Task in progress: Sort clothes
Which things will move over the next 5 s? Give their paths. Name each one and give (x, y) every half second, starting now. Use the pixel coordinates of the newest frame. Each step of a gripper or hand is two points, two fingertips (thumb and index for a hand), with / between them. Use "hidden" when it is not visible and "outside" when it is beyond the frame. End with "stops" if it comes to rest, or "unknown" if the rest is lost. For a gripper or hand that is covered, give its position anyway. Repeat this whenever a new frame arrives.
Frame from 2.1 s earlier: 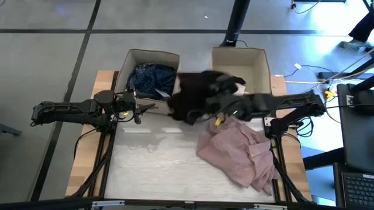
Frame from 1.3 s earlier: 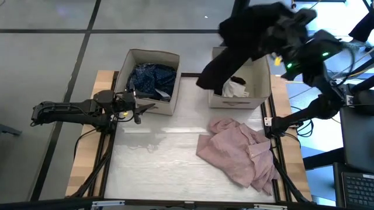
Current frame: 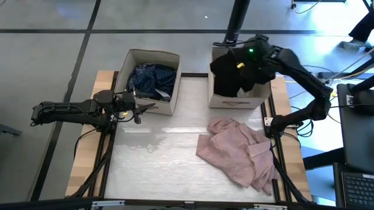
pink shirt: (240, 153) (240, 153) (240, 153) (240, 153) (239, 153) (237, 153) (233, 149) (221, 136) (201, 116) (182, 97) (168, 84)
robot's right gripper: (246, 53)/(247, 52) (243, 67)/(245, 64) (238, 72)/(241, 61) (225, 125)/(223, 114) (241, 149)/(241, 138) (232, 151)/(232, 140) (231, 144)/(231, 142) (217, 138)/(217, 138) (200, 129)/(200, 129) (193, 86)/(193, 85) (187, 46)/(187, 46)

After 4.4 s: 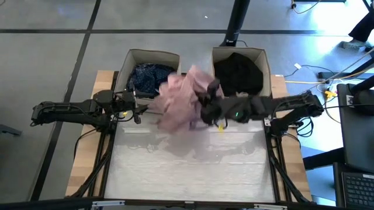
pink shirt: (185, 100) (171, 87) (157, 73) (149, 66) (150, 69) (152, 71) stops
human hand: outside outside outside outside outside (165, 205)/(168, 202) (172, 209)/(176, 206) outside outside outside outside
robot's left gripper: (153, 95)/(155, 103) (153, 95)/(155, 103) (153, 95)/(155, 103) (152, 93)/(154, 101) (133, 76)/(140, 80) (142, 82)/(147, 88) (125, 75)/(132, 78) (135, 84)/(140, 90) (147, 105)/(147, 112) (152, 114)/(152, 115) (153, 116)/(153, 116)
robot's right gripper: (193, 96)/(193, 95) (189, 52)/(189, 51) (172, 43)/(173, 42) (161, 54)/(161, 53) (161, 69)/(161, 68) (158, 72)/(159, 66) (157, 60)/(159, 48) (187, 79)/(186, 68) (201, 106)/(198, 98) (218, 136)/(218, 135) (232, 133)/(232, 132)

